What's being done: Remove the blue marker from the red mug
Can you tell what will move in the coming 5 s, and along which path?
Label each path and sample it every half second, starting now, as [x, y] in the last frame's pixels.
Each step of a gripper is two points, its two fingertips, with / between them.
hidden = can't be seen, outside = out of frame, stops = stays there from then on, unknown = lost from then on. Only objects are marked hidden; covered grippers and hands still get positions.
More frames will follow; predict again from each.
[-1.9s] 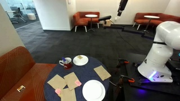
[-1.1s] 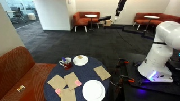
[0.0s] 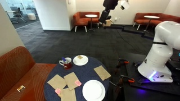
gripper: [102, 23]/[99, 27] [96, 32]/[92, 37] [89, 38]/[84, 43] [82, 40]/[76, 45] [77, 42]/[71, 47] [73, 46]/[67, 51] [71, 48]/[65, 54] [68, 50]/[64, 55] [68, 51]/[64, 56] [68, 54]/[64, 58] [67, 55]/[63, 58]

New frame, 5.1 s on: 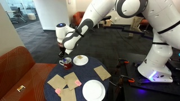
blue marker: [66, 62] [66, 62] [66, 62] [66, 62] [66, 62] [65, 60] [64, 54] [67, 46] [78, 43] [89, 45] [97, 52]
gripper: [67, 55]/[63, 58] [66, 55]/[62, 59] [65, 55]/[62, 59] [65, 56]/[62, 59] [64, 57]/[63, 59] [64, 56]/[62, 58] [60, 49]/[59, 50] [64, 40]/[63, 40] [74, 35]/[73, 36] [85, 39]/[84, 40] [93, 47]/[92, 49]

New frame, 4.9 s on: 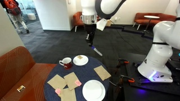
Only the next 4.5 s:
blue marker: [96, 50] [99, 58] [98, 65] [95, 68] [92, 69] [91, 72] stops
gripper: [91, 45]/[90, 46] [95, 53]/[94, 54] [93, 60]/[92, 62] [90, 64]/[89, 66] [87, 65]/[86, 66] [86, 68]/[85, 69] [85, 67]/[83, 71] [85, 59]/[81, 65] [90, 50]/[86, 56] [95, 45]/[91, 50]

